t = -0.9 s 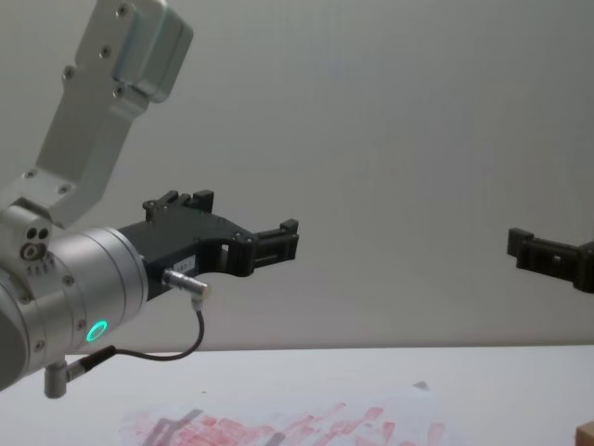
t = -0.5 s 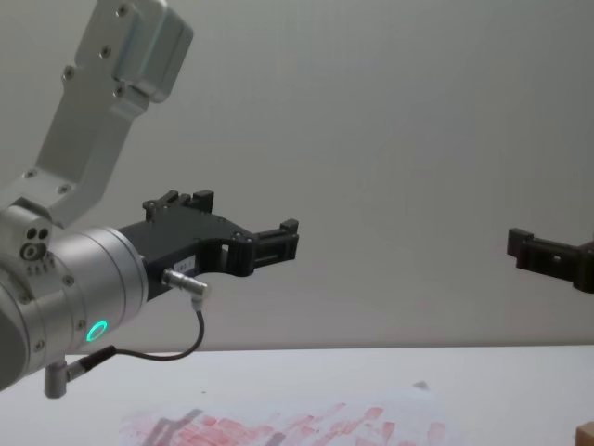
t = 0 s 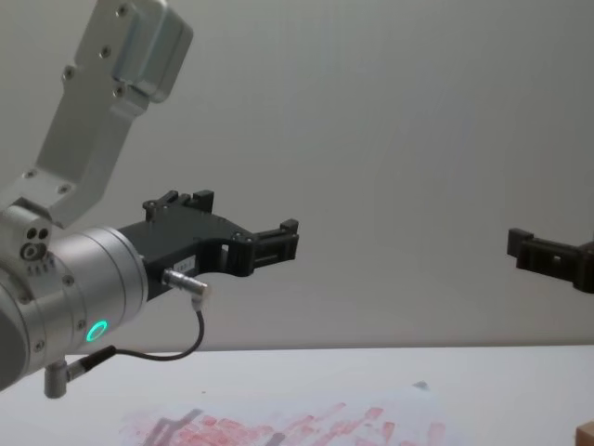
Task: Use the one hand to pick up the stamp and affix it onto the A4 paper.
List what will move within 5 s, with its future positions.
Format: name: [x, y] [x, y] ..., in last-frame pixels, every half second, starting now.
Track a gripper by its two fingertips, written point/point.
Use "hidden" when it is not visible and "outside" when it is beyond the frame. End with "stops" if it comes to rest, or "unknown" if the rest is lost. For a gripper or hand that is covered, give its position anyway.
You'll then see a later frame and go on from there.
wooden block stamp: [592, 444] [592, 444] [592, 444] [592, 444] [592, 444] [592, 444] [592, 444] [591, 438] [584, 417] [561, 387] [474, 322]
right gripper: [514, 242]/[592, 229] [538, 260]/[592, 245] [562, 278]/[592, 262] [586, 295]/[592, 279] [592, 369]/[592, 347] [586, 426]/[592, 401] [578, 444]/[592, 427] [584, 437]/[592, 430] [579, 415]/[592, 407] [557, 384]/[578, 376] [472, 318]/[496, 309]

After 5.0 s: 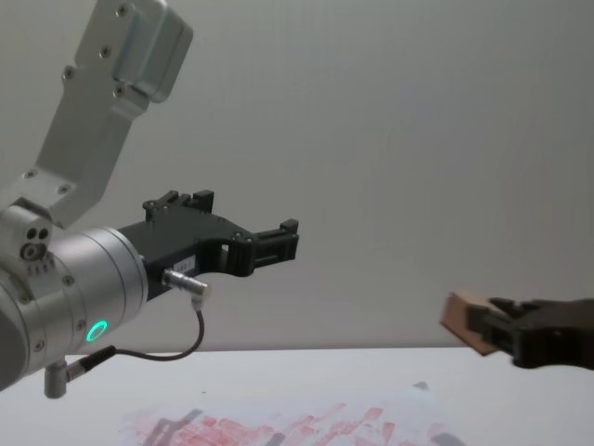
wooden block stamp: [474, 322] [424, 363] [404, 425] [401, 444] [419, 386] [437, 325] [489, 323] [564, 359] [590, 394] [582, 427] [592, 444]
right gripper: [472, 318]/[496, 309] [423, 357]/[446, 350] [402, 422]/[424, 413] [397, 444]/[420, 441] [415, 383]/[438, 378] [432, 321]/[456, 314] outside outside outside [586, 426]/[592, 416] [576, 444]/[592, 434]

